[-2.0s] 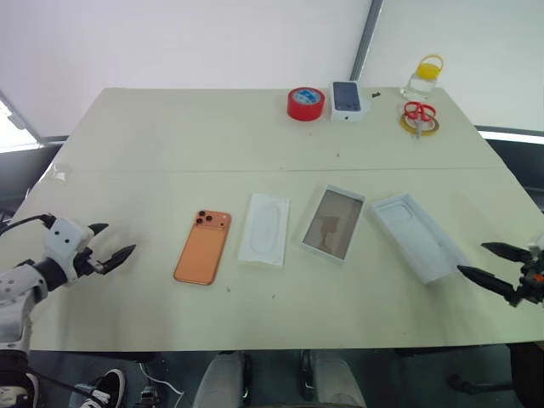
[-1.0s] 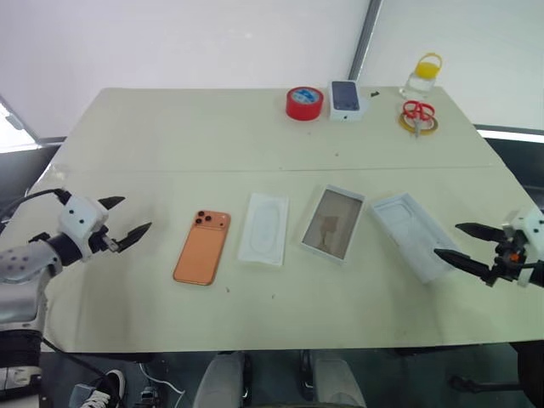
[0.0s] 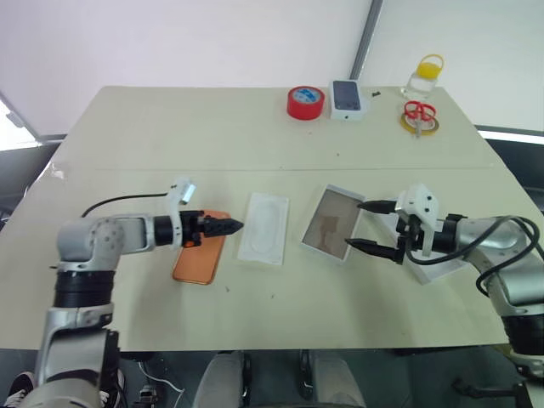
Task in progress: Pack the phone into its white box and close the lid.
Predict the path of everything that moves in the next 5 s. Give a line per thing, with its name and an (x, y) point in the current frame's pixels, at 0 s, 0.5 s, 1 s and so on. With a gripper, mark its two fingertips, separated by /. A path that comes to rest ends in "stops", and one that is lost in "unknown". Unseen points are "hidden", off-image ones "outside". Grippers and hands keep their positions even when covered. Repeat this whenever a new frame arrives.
white insert tray: (264, 229) (264, 229) (272, 229) (257, 215) (264, 190) (282, 194) (296, 206) (293, 216) (296, 224) stops
white box base with brown interior: (333, 224) (333, 224) (333, 224) (333, 224) (309, 220) (298, 225) stops
left gripper: (244, 224)/(235, 224) (267, 229)/(255, 232) (259, 233)/(255, 234) (243, 218)/(240, 219) (251, 195)/(247, 197) (267, 199)/(264, 202) (284, 209)/(281, 211) (294, 213)/(289, 215) (297, 214)/(291, 217) (224, 201)/(204, 190) (218, 199)/(199, 184)
right gripper: (344, 240)/(357, 206) (344, 239)/(360, 205) (332, 250)/(344, 214) (314, 265)/(319, 243) (304, 258)/(308, 252) (306, 261)/(311, 245) (355, 253)/(362, 226) (348, 240)/(358, 213) (326, 222)/(336, 195) (299, 204)/(299, 201) (277, 239)/(278, 236)

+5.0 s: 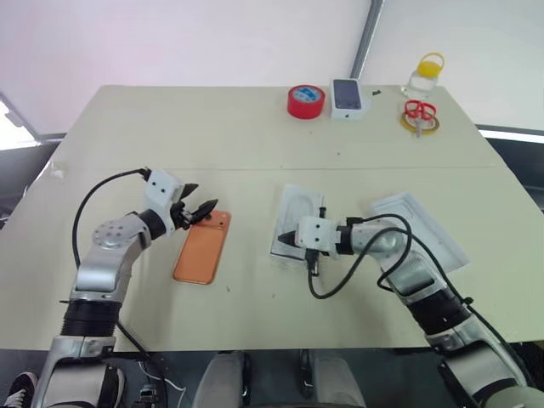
white insert tray: (298, 222) (296, 222) (298, 225) (297, 234) (298, 236) stops
white box base with brown interior: (298, 224) (296, 225) (298, 227) (297, 235) (298, 238) stops
left gripper: (218, 199)/(199, 184) (224, 195)/(203, 181) (231, 186)/(210, 172) (229, 181)/(208, 168) (221, 195)/(201, 185) (201, 223)/(188, 220) (192, 239)/(183, 244) (210, 245)/(198, 248) (222, 246)/(210, 249) (217, 246)/(209, 249) (213, 235)/(209, 238)
right gripper: (277, 239)/(278, 236) (282, 241)/(283, 239) (289, 242)/(290, 240) (289, 248)/(290, 245) (296, 231)/(296, 229) (266, 215)/(267, 212) (233, 242)/(234, 239) (229, 245)/(230, 241) (230, 246)/(231, 242) (230, 246)/(231, 242) (235, 245)/(240, 216)

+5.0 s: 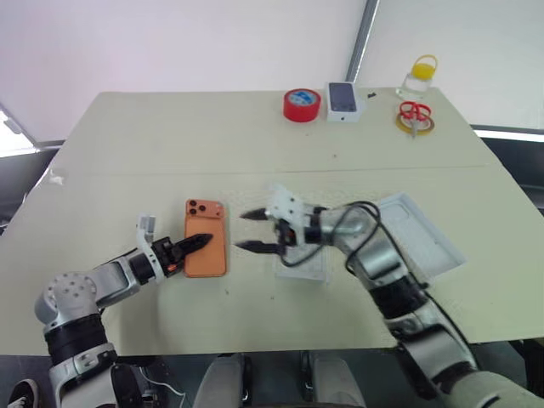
orange phone: (205, 238) (213, 233) (213, 232) (215, 229) (221, 214) (255, 196) (274, 213) (268, 214) (262, 215) (265, 216) (279, 219)
white insert tray: (298, 238) (298, 238) (292, 237) (285, 229) (269, 217) (273, 217) (273, 217) (266, 217) (260, 218) (263, 217) hidden
white box base with brown interior: (298, 240) (298, 240) (292, 239) (285, 231) (269, 218) (273, 218) (273, 218) (266, 219) (260, 219) (265, 219) (279, 221)
left gripper: (213, 235)/(209, 238) (222, 231)/(217, 234) (223, 230)/(218, 233) (223, 227)/(218, 230) (228, 212)/(224, 216) (263, 196)/(258, 199) (285, 202)/(280, 206) (286, 212)/(277, 215) (273, 216)/(263, 217) (264, 211)/(254, 212) (269, 217)/(261, 219)
right gripper: (235, 245)/(240, 216) (294, 292)/(293, 264) (295, 276)/(295, 268) (284, 268)/(285, 257) (262, 263)/(267, 239) (292, 235)/(298, 212) (309, 233)/(317, 213) (303, 232)/(311, 214) (297, 234)/(304, 215) (297, 235)/(304, 216) (307, 230)/(311, 218)

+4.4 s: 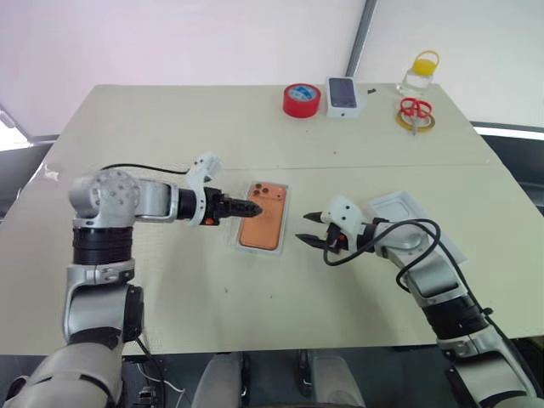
orange phone: (263, 216) (276, 219) (290, 221) (316, 226) (333, 230) (341, 232) (341, 232) (337, 231) stops
white box base with brown interior: (263, 218) (276, 221) (290, 223) (317, 229) (333, 232) (342, 234) (342, 234) (338, 232) stops
white box lid with orange phone picture: (418, 237) (422, 238) (425, 240) (429, 242) (428, 242) (426, 242) (433, 237) (431, 233) stops
left gripper: (263, 210)/(252, 211) (268, 216)/(260, 218) (272, 222)/(267, 225) (295, 233)/(292, 235) (310, 232)/(307, 234) (313, 229)/(310, 230) (288, 207)/(285, 207) (269, 192)/(265, 187) (260, 213)/(250, 192) (260, 235)/(252, 207) (275, 242)/(265, 215)
right gripper: (295, 235)/(303, 216) (305, 231)/(310, 218) (315, 226)/(317, 219) (338, 224)/(338, 220) (356, 233)/(356, 229) (366, 238)/(367, 235) (382, 216)/(383, 212) (376, 217)/(383, 207) (395, 227)/(412, 212) (404, 242)/(425, 230) (399, 248)/(418, 236)

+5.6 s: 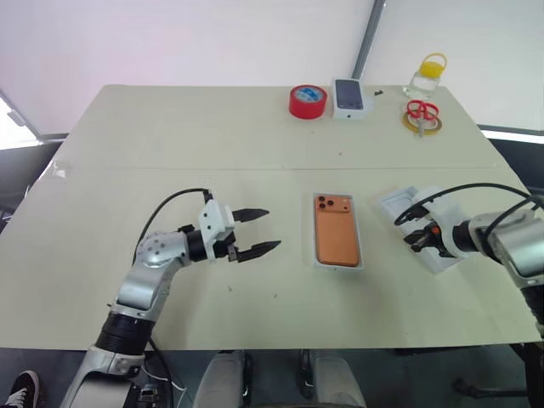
white box lid with orange phone picture: (426, 229) (390, 205) (323, 190) (291, 216) (306, 219) (320, 221) (327, 233) (328, 233) (341, 233) stops
left gripper: (281, 241)/(269, 212) (280, 231)/(268, 203) (272, 211)/(263, 194) (271, 198)/(268, 197) (292, 208)/(288, 207) (323, 208)/(320, 207) (339, 212)/(336, 211) (290, 231)/(286, 229) (310, 221)/(307, 219) (314, 212)/(310, 212) (300, 203)/(297, 201)
right gripper: (404, 240)/(411, 247) (371, 214)/(379, 219) (308, 196)/(315, 202) (281, 216)/(288, 222) (301, 211)/(308, 217) (329, 210)/(335, 216) (369, 204)/(383, 201) (348, 218)/(352, 217) (361, 216)/(365, 214) stops

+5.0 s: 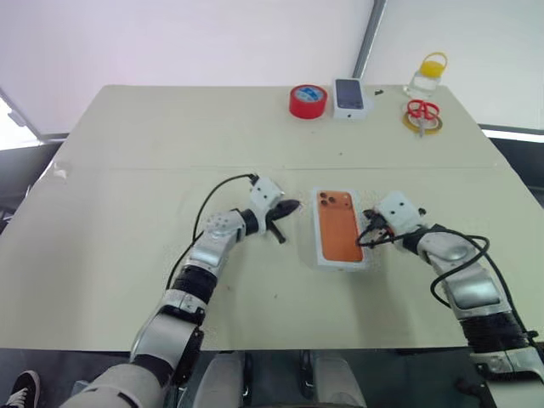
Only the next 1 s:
left gripper: (300, 203)/(297, 201) (311, 210)/(302, 198) (310, 217)/(290, 190)
right gripper: (363, 213)/(366, 211) (349, 229)/(361, 217) (340, 241)/(364, 214)

